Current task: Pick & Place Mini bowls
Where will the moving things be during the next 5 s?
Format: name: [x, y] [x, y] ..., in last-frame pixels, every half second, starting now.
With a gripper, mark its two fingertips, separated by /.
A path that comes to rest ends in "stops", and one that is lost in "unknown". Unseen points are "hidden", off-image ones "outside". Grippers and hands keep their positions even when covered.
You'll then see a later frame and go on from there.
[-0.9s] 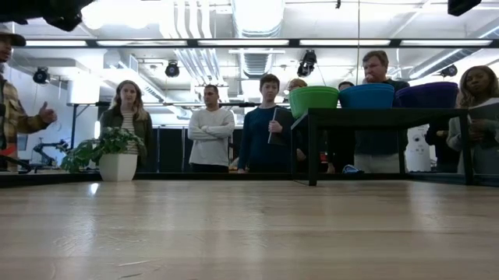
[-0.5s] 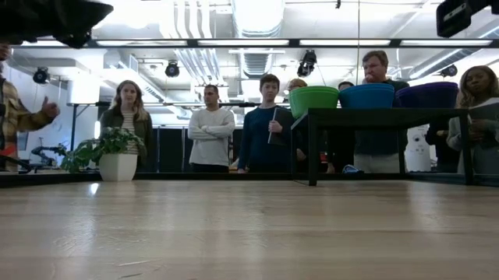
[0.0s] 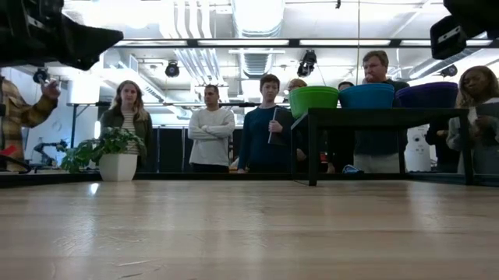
robot's left gripper: [121, 38]/[121, 38] [120, 44]/[120, 44] [120, 55]/[120, 55] [119, 61]/[119, 61] stops
robot's right gripper: [436, 25]/[435, 25] [431, 50]/[431, 50] [429, 69]/[429, 69] [432, 66]/[432, 66] [430, 71]/[429, 71] [429, 78]/[429, 78] stops

